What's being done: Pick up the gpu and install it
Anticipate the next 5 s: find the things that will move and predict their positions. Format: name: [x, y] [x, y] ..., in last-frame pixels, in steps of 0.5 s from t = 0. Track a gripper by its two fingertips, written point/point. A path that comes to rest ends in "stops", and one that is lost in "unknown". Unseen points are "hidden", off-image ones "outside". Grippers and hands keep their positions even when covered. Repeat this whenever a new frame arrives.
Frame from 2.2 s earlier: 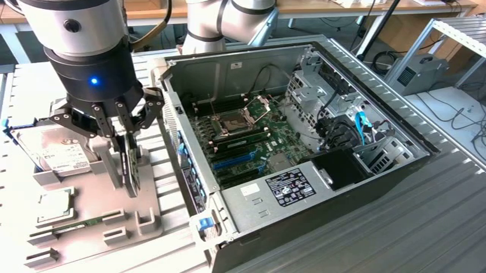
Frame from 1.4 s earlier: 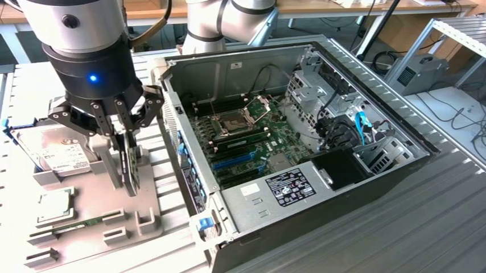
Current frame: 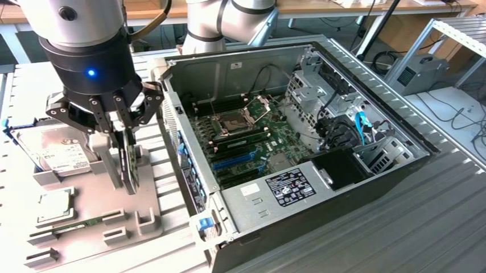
graphics card: [129, 162] [129, 161] [129, 160] [128, 159] [128, 157] [128, 157] [128, 155] [127, 155] stops
gripper: [131, 141]/[120, 144] [131, 140]/[119, 143] [131, 139]/[119, 142] [130, 138]/[119, 141] [130, 137]/[118, 139] [130, 136]/[118, 138] [130, 135]/[117, 138] [129, 134]/[117, 136] stops

